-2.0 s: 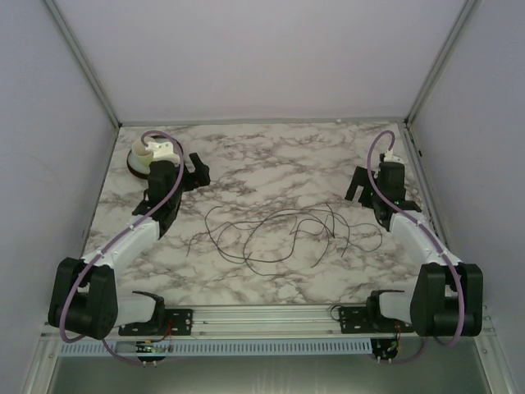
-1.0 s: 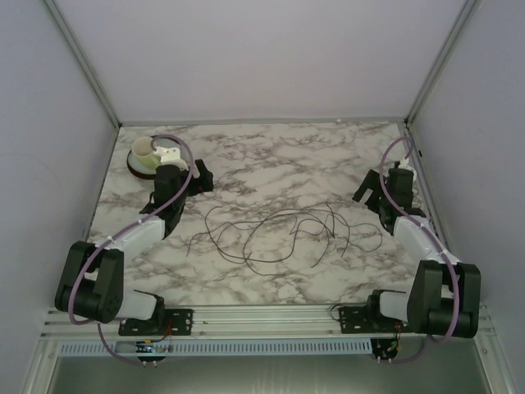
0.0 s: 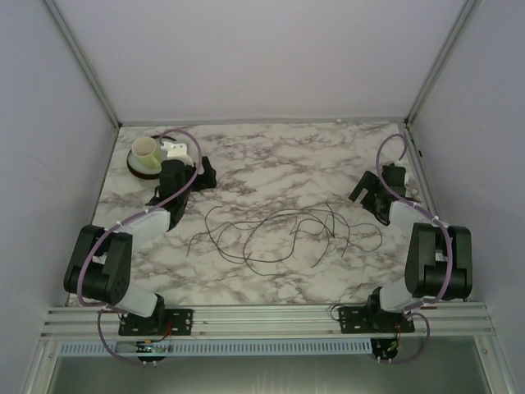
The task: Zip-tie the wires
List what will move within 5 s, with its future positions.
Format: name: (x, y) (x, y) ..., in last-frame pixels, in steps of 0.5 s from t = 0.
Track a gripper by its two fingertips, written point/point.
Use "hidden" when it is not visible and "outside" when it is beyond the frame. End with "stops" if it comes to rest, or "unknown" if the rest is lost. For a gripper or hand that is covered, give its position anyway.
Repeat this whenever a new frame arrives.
robot's left gripper: (188, 173)/(214, 170) (191, 173)/(216, 171) (193, 173)/(217, 171) (194, 170)/(218, 167) (188, 174)/(204, 168) (194, 184)/(203, 179) (206, 192)/(215, 187) (214, 199)/(223, 194) (213, 205)/(221, 201) stops
robot's right gripper: (352, 197)/(374, 211) (351, 198)/(373, 212) (350, 198)/(372, 212) (352, 193)/(373, 206) (354, 187)/(375, 200) (355, 186)/(376, 198) (356, 185)/(378, 196) (358, 187)/(382, 196) stops

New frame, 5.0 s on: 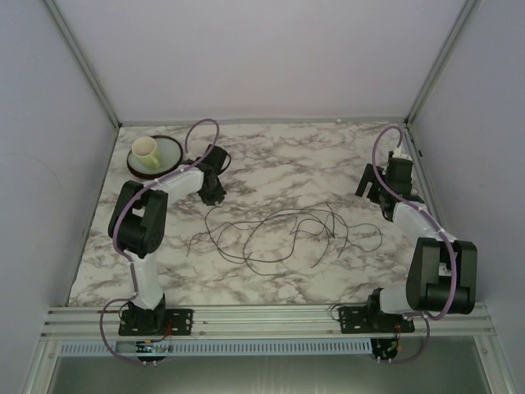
white zip tie: (249, 203) (251, 203) (253, 200) (244, 190) (243, 190) (241, 189) (240, 189) (240, 190) (242, 190) (247, 191) (255, 191)
robot's left gripper: (215, 204)/(217, 202) (221, 204)/(221, 204) (227, 197)/(229, 196) (210, 187)/(222, 180) (209, 188)/(217, 183) (204, 186)/(211, 182) (207, 187)/(213, 183) (207, 189)/(211, 186) (209, 188)/(211, 188) (213, 189)/(213, 188) (226, 188)/(226, 188)
robot's right gripper: (360, 189)/(385, 196) (362, 187)/(386, 195) (359, 187)/(384, 195) (358, 189)/(384, 196) (359, 189)/(384, 196) (360, 189)/(385, 196) (360, 189)/(385, 196) (359, 190)/(384, 197) (358, 190)/(383, 197) (341, 188)/(366, 192) (310, 181)/(334, 177)

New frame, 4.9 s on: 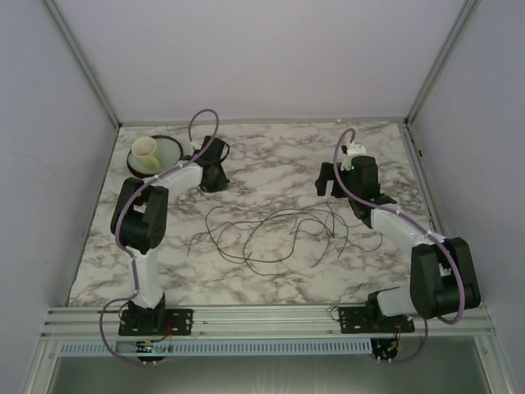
white zip tie: (252, 191) (258, 190) (262, 189) (264, 190) (264, 191) (265, 191) (269, 190) (274, 181) (270, 177) stops
robot's left gripper: (223, 189)/(224, 189) (234, 188)/(234, 188) (237, 186)/(238, 186) (240, 187)/(241, 187) (241, 185)/(241, 185) (241, 185)/(241, 184) (226, 173)/(243, 168) (212, 149)/(231, 144) (233, 150)/(246, 152) (244, 151)/(256, 153) (248, 152)/(259, 153)
robot's right gripper: (316, 183)/(341, 181) (271, 183)/(286, 168) (253, 196)/(262, 181) (256, 197)/(264, 185) (261, 198)/(263, 195) (262, 198)/(263, 198) (267, 195)/(267, 195) (270, 182)/(270, 182) (260, 172)/(260, 172) (258, 168)/(259, 168) (260, 167)/(261, 167)

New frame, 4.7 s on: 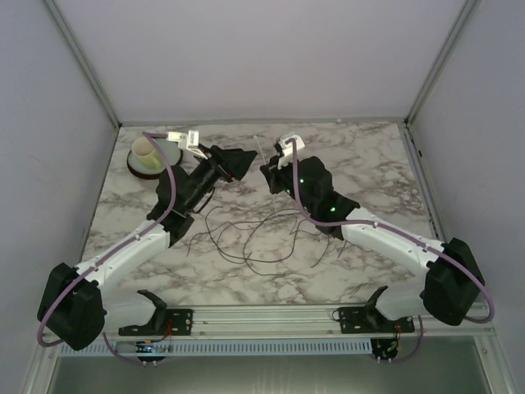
white zip tie: (268, 176) (267, 177) (264, 179) (264, 180) (264, 178) (267, 179) (272, 184) (275, 184) (276, 183) (276, 185) (283, 184)
robot's left gripper: (243, 149)/(255, 151) (249, 151)/(260, 152) (255, 146)/(264, 146) (258, 147)/(258, 147) (260, 149)/(260, 149) (273, 154)/(273, 154) (277, 158)/(277, 158) (273, 152)/(281, 160) (273, 155)/(278, 161) (277, 157)/(278, 159) (276, 155)/(276, 155)
robot's right gripper: (261, 167)/(261, 166) (260, 168)/(261, 167) (259, 170)/(259, 170) (261, 170)/(261, 170) (271, 174)/(290, 165) (271, 177)/(282, 165) (267, 175)/(268, 173) (270, 169)/(270, 169) (272, 167)/(272, 167) (272, 170)/(273, 170) (277, 169)/(278, 168)

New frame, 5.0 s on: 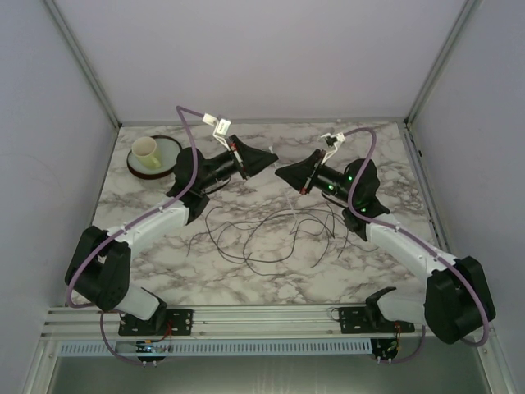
white zip tie: (284, 185) (279, 172) (274, 161) (271, 168) (270, 179) (270, 177) (272, 157) (271, 173) (270, 196) (277, 168) (281, 160)
robot's left gripper: (277, 155)/(277, 155) (278, 145)/(278, 145) (277, 135)/(277, 135) (273, 143)/(273, 143) (269, 163)/(269, 163) (269, 160)/(269, 160) (274, 132)/(274, 132) (272, 144)/(272, 144) (271, 174)/(271, 174) (279, 147)/(279, 147) (284, 138)/(284, 138)
robot's right gripper: (277, 169)/(277, 169) (291, 174)/(315, 157) (310, 184)/(339, 165) (308, 188)/(335, 168) (269, 226)/(282, 205) (255, 254)/(269, 235) (264, 229)/(281, 212) (266, 235)/(282, 218) (266, 242)/(281, 226) (266, 248)/(281, 233) (270, 241)/(286, 226)

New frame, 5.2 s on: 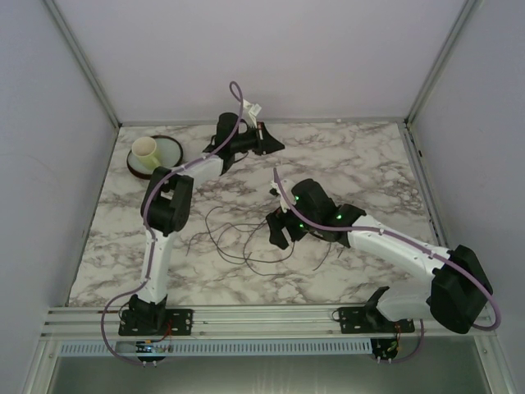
white zip tie: (281, 170) (280, 184) (279, 192) (277, 199) (277, 197) (276, 196) (276, 195) (275, 198) (276, 200) (277, 203) (277, 204)
tangle of thin dark wires: (283, 236) (283, 236) (283, 236) (283, 236) (282, 235) (282, 233) (276, 229) (274, 225) (276, 226) stops
robot's left gripper: (283, 146)/(283, 146) (282, 161)/(282, 161) (279, 180)/(279, 180) (280, 181)/(280, 181) (280, 179)/(280, 179) (280, 179)/(280, 179) (280, 178)/(280, 178) (280, 181)/(280, 181) (280, 183)/(280, 183) (281, 186)/(281, 186) (282, 198)/(282, 198)
robot's right gripper: (271, 240)/(287, 225) (271, 239)/(287, 225) (265, 253)/(278, 239) (266, 281)/(275, 269) (258, 280)/(264, 268) (243, 276)/(247, 262) (225, 256)/(230, 239) (232, 241)/(239, 223) (248, 242)/(260, 220) (258, 249)/(266, 235) (263, 234)/(264, 233)

